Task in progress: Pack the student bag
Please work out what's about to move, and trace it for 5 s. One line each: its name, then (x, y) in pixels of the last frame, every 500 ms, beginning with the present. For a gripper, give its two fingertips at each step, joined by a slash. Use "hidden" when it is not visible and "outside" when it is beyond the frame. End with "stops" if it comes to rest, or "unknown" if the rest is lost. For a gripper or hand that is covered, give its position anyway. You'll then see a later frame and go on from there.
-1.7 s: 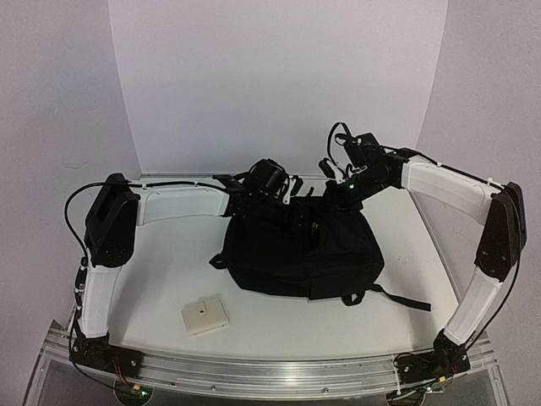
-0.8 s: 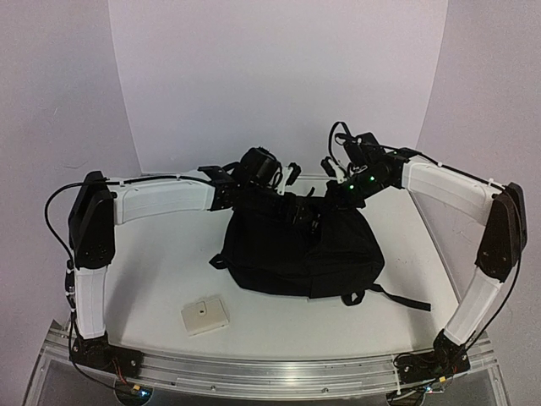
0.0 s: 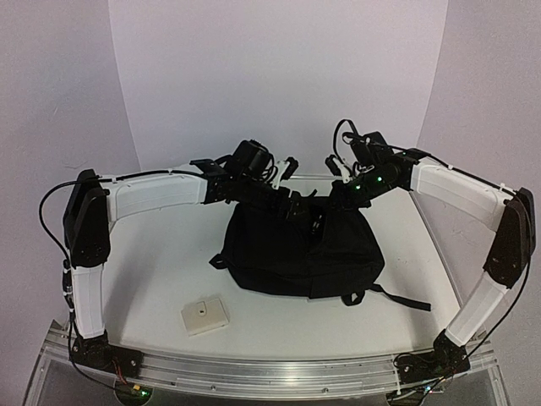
black pen: (316, 226) (316, 225) (311, 223) (306, 221) (305, 222) (304, 222) hidden hidden hidden hidden hidden
left gripper: (308, 218)/(308, 215) (313, 221)/(315, 216) (311, 219)/(313, 215) (300, 221)/(303, 217) (294, 220)/(296, 216) (299, 217)/(301, 213) (313, 235)/(315, 231) (314, 238)/(315, 235) (284, 253)/(287, 246) (235, 293)/(241, 277) (217, 319)/(225, 301)

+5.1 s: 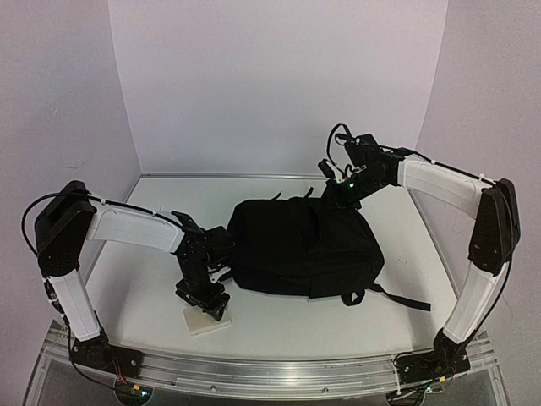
beige wallet: (207, 316) (222, 315) (230, 302) (254, 255) (281, 219) (301, 220) (312, 221) (317, 223) (318, 225) (319, 227) hidden
left gripper: (218, 321)/(225, 304) (226, 313)/(229, 305) (229, 297)/(231, 293) (250, 249)/(251, 246) (277, 213)/(278, 209) (297, 213)/(298, 210) (309, 212)/(311, 209) (310, 218)/(311, 209) (296, 221)/(297, 209) (305, 231)/(306, 224) (322, 233)/(322, 229)

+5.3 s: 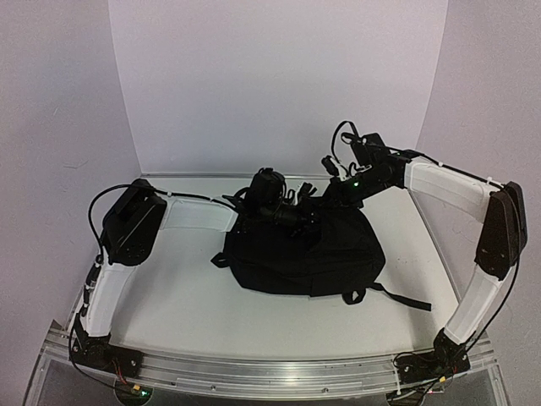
black backpack: (303, 246) (303, 246) (303, 247) (299, 249) (295, 250) (295, 250) (295, 250) (294, 251) (283, 259) (271, 263) (269, 264)
left gripper: (328, 228)/(329, 225) (312, 214)/(313, 210) (291, 206)/(294, 200) (260, 222)/(265, 212) (267, 224)/(272, 213) (299, 227)/(304, 217) (316, 231)/(319, 225) (311, 232)/(313, 227) (287, 228)/(291, 224) (272, 209)/(274, 206) (267, 195)/(268, 192)
right gripper: (320, 205)/(321, 207) (318, 207)/(320, 209) (316, 213)/(318, 216) (309, 226)/(311, 228) (314, 223)/(315, 226) (324, 222)/(326, 225) (324, 222)/(325, 225) (322, 223)/(324, 226) (307, 230)/(308, 233) (278, 236)/(282, 240) (283, 214)/(289, 219)

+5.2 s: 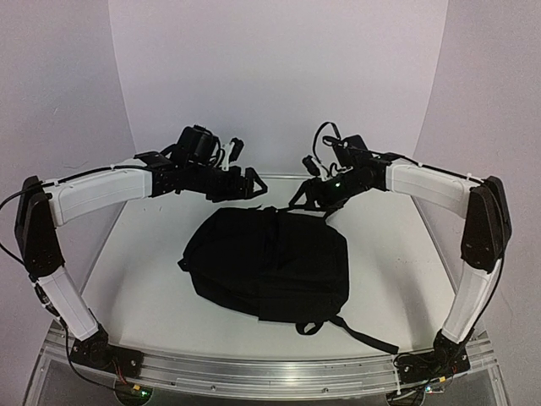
left gripper: (265, 192)/(267, 189) (267, 194)/(268, 191) (264, 197)/(266, 194) (258, 201)/(261, 197) (257, 201)/(259, 198) (266, 193)/(269, 190) (268, 205)/(273, 201) (269, 214)/(275, 209) (270, 216)/(275, 212) (267, 213)/(269, 211) (255, 207)/(257, 204)
right gripper: (288, 205)/(295, 209) (280, 207)/(288, 211) (276, 205)/(284, 210) (275, 202)/(280, 206) (275, 201)/(278, 205) (278, 208)/(281, 211) (279, 210)/(281, 212) (279, 210)/(281, 212) (279, 210)/(282, 212) (279, 216)/(282, 219) (277, 236)/(280, 238)

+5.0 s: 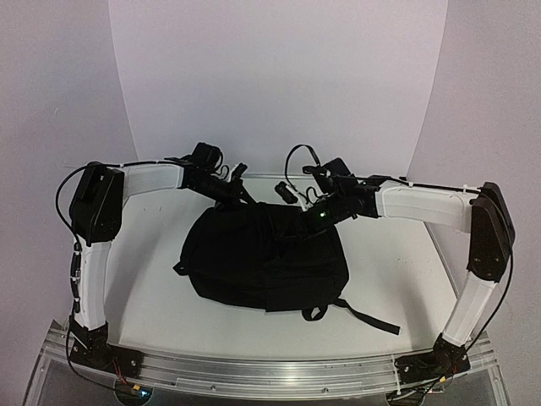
black backpack: (264, 258) (262, 255) (259, 255) (259, 254) (260, 253) (266, 251) (270, 251) (268, 255) (278, 253) stops
left gripper: (254, 206)/(256, 204) (250, 205)/(252, 202) (244, 205)/(246, 202) (236, 202)/(242, 196) (226, 197)/(238, 191) (220, 201)/(235, 195) (213, 213)/(233, 207) (207, 230)/(225, 221) (243, 267)/(253, 256) (239, 254)/(248, 244) (233, 239)/(242, 228)
right gripper: (277, 237)/(280, 239) (281, 251)/(284, 254) (288, 228)/(293, 233) (263, 219)/(268, 225) (260, 219)/(264, 224) (278, 214)/(282, 219) (305, 203)/(317, 215) (333, 256)/(342, 268) (316, 209)/(326, 218) (314, 209)/(324, 218) (312, 212)/(322, 222)

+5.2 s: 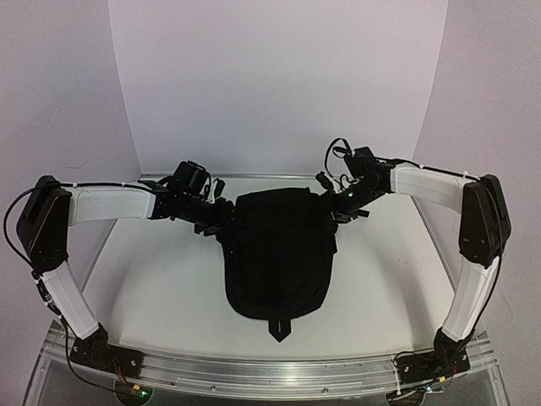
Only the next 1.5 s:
black backpack: (279, 251) (278, 251) (276, 249) (278, 236)
left gripper: (230, 233)/(239, 222) (225, 228)/(234, 218) (223, 227)/(233, 216) (226, 213)/(238, 197)
right gripper: (311, 213)/(322, 223) (315, 210)/(324, 221) (316, 207)/(326, 218) (318, 192)/(328, 205)

